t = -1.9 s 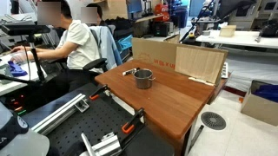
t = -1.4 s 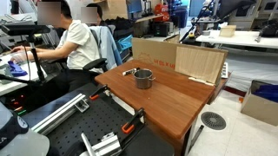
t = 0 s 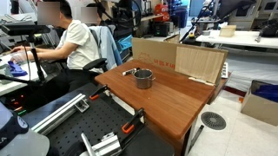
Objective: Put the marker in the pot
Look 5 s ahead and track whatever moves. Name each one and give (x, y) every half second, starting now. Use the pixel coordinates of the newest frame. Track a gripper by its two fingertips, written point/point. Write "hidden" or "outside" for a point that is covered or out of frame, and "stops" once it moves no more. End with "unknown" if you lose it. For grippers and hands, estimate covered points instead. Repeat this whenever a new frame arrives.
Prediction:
black and white marker: (131, 71) (131, 71) (131, 71) (131, 71) (131, 71) (131, 71) (130, 69) (130, 64) (130, 58) (133, 54) (148, 54)
gripper: (134, 35)/(121, 31) (133, 47)/(122, 43) (133, 58)/(124, 53) (133, 66)/(126, 61) (133, 71)/(127, 66) (135, 72)/(131, 69) (134, 71)/(133, 70) (134, 68)/(133, 67) (132, 58)/(131, 57) (135, 52)/(133, 51) (151, 53)/(149, 51)

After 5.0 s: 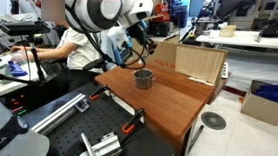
black and white marker: (148, 54) (147, 62) (139, 64) (139, 63) (139, 62) (140, 60) (143, 58) (143, 57) (142, 57) (140, 57) (142, 58)
gripper: (151, 53)/(149, 51) (151, 60)/(149, 59) (143, 63)/(141, 61) (142, 61)/(141, 60) (142, 60)/(140, 58) (144, 57)/(142, 56) (147, 56)/(146, 55) (148, 57)/(146, 55) (147, 58)/(145, 57) (143, 57)/(141, 55) (147, 56)/(146, 55)

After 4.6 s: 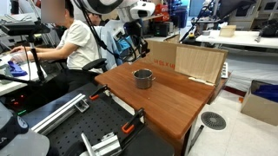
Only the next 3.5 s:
black and white marker: (140, 57) (143, 59) (146, 61) (148, 65) (149, 68) (147, 71) (146, 72) (146, 73)
gripper: (144, 56)/(142, 55) (148, 56)/(146, 55) (150, 60)/(149, 58) (153, 65)/(151, 63) (154, 66)/(152, 65) (152, 69)/(148, 66) (152, 68)/(143, 62) (148, 60)/(140, 54)

